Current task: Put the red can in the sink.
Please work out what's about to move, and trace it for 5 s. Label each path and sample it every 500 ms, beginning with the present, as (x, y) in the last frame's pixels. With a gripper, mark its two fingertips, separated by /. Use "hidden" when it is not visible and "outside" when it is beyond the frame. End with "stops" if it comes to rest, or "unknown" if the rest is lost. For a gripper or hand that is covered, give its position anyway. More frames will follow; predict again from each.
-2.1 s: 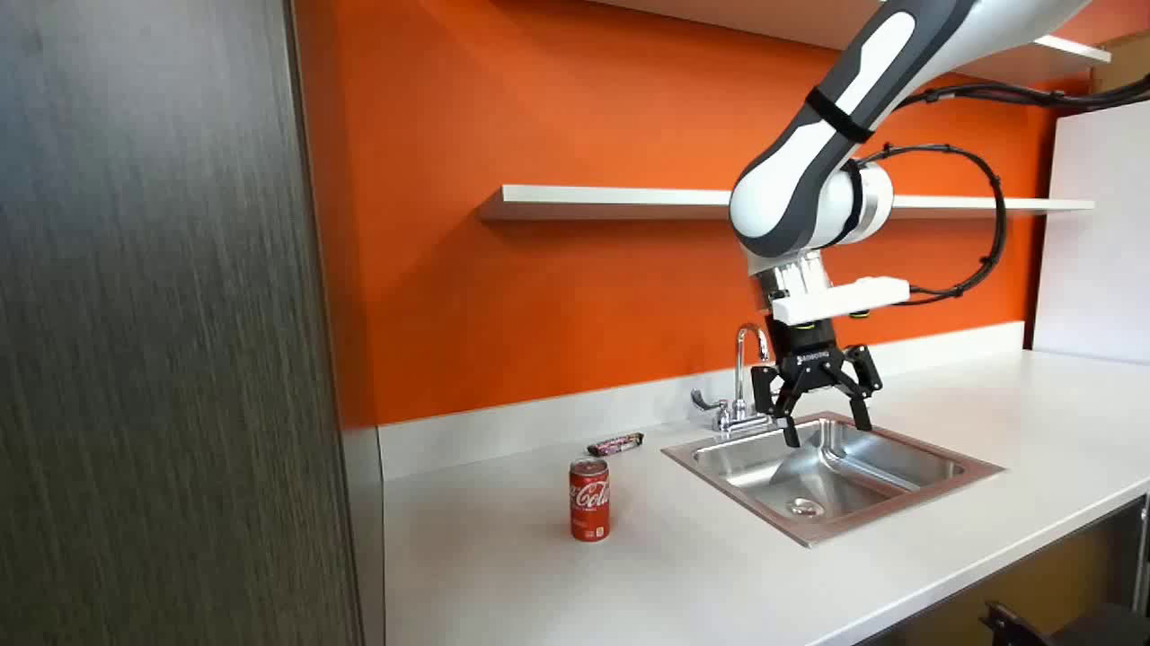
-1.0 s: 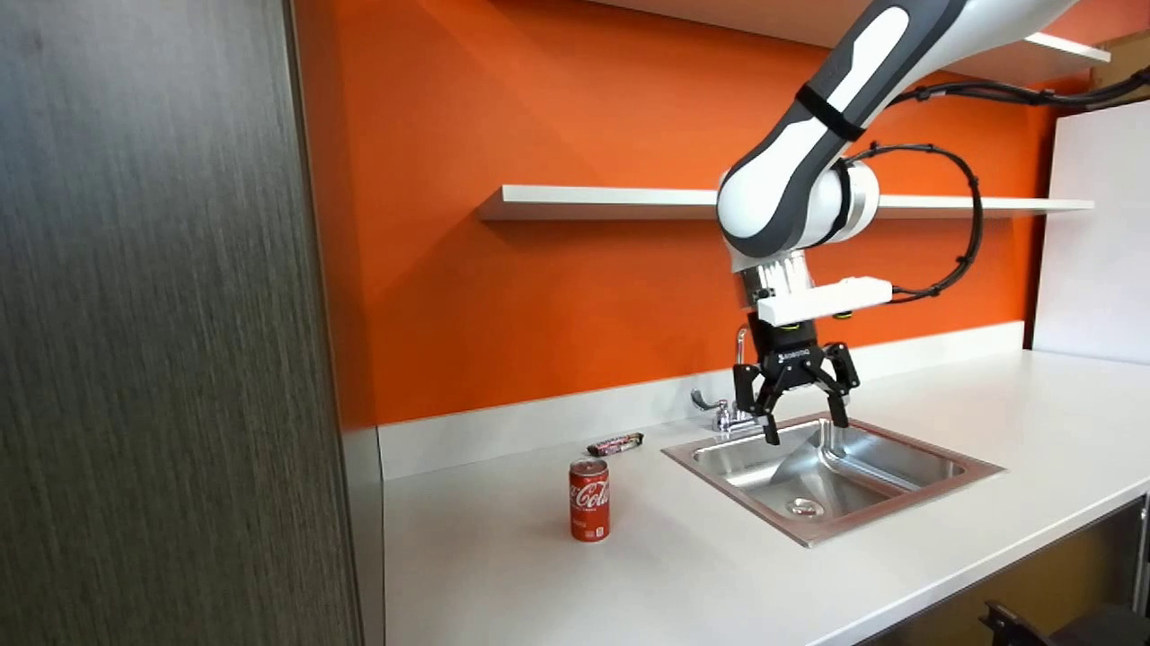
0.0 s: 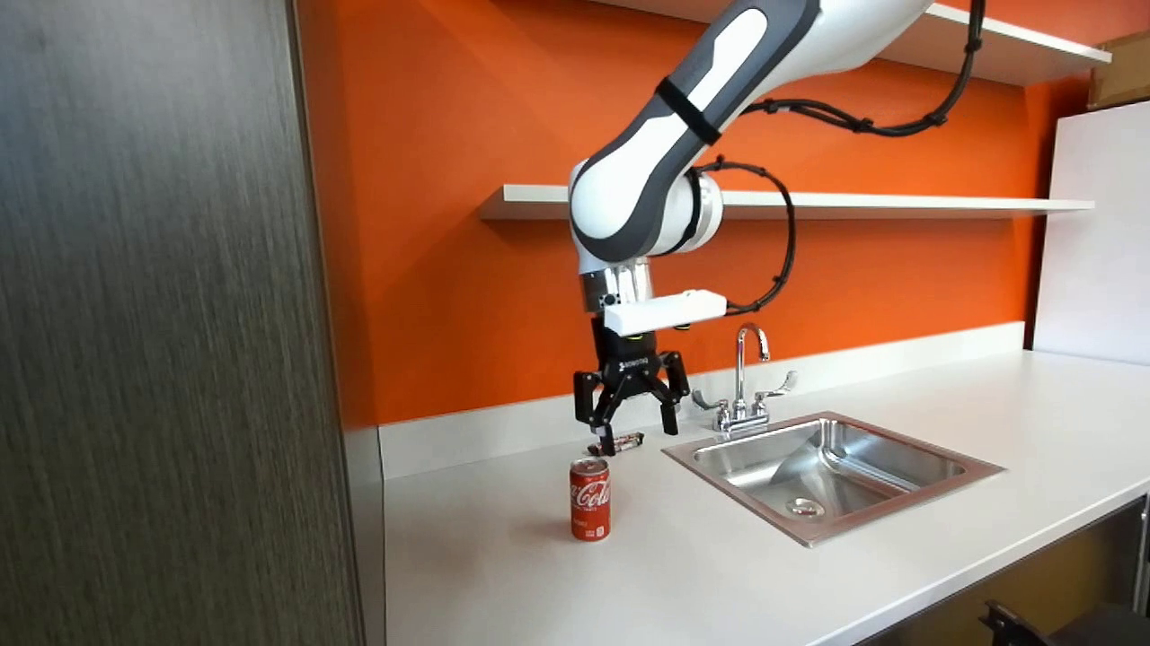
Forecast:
red Coca-Cola can: (589, 501) (589, 501) (589, 501) (589, 501) (589, 501) (589, 501) (588, 499) (593, 494) (604, 467) (646, 453) (710, 457)
gripper: (669, 433)/(614, 453) (625, 453)/(566, 465) (621, 462)/(561, 472) (619, 469)/(560, 476) (619, 480)/(560, 488) (617, 484)/(558, 492) (609, 490)/(570, 495) (612, 485)/(574, 490) (624, 458)/(586, 463) (661, 444)/(625, 448) (728, 450)/(691, 451)

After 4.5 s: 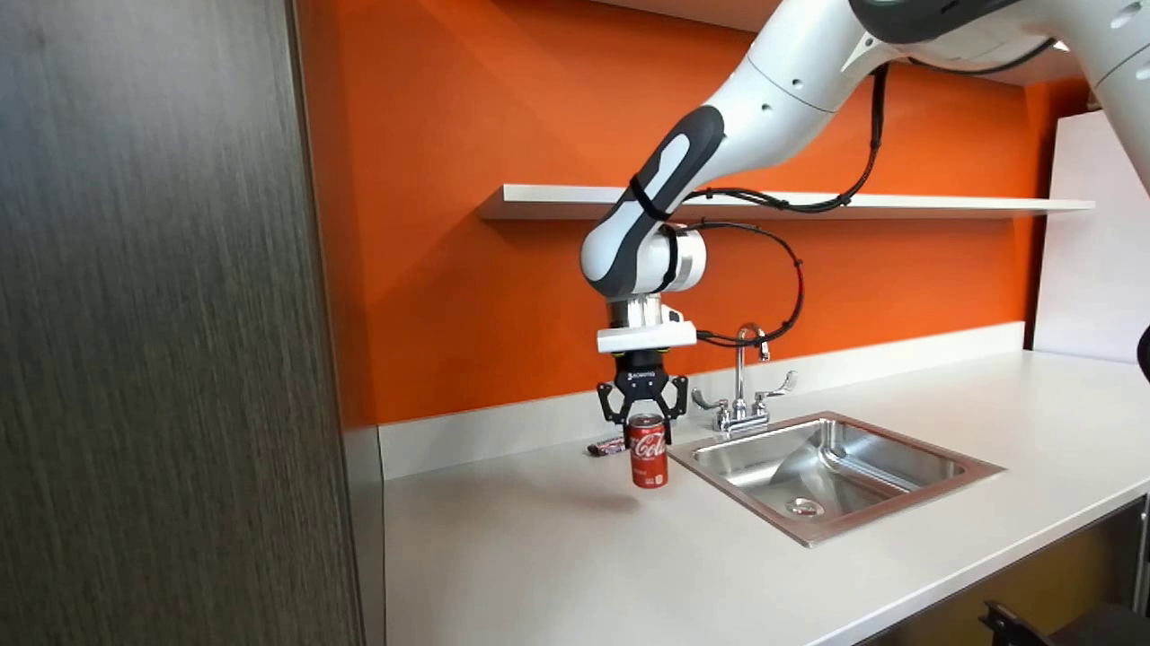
red Coca-Cola can: (649, 452) (714, 457) (775, 462) (804, 466) (804, 471) (796, 481) (790, 491) stops
gripper: (665, 444)/(629, 448) (733, 451)/(696, 451) (799, 458)/(761, 454) (826, 464)/(788, 457) (824, 470)/(788, 462) (817, 479)/(782, 472) (809, 491)/(775, 484) (805, 495)/(772, 489) (804, 496)/(771, 490) (811, 492)/(761, 482) (813, 475)/(763, 467)

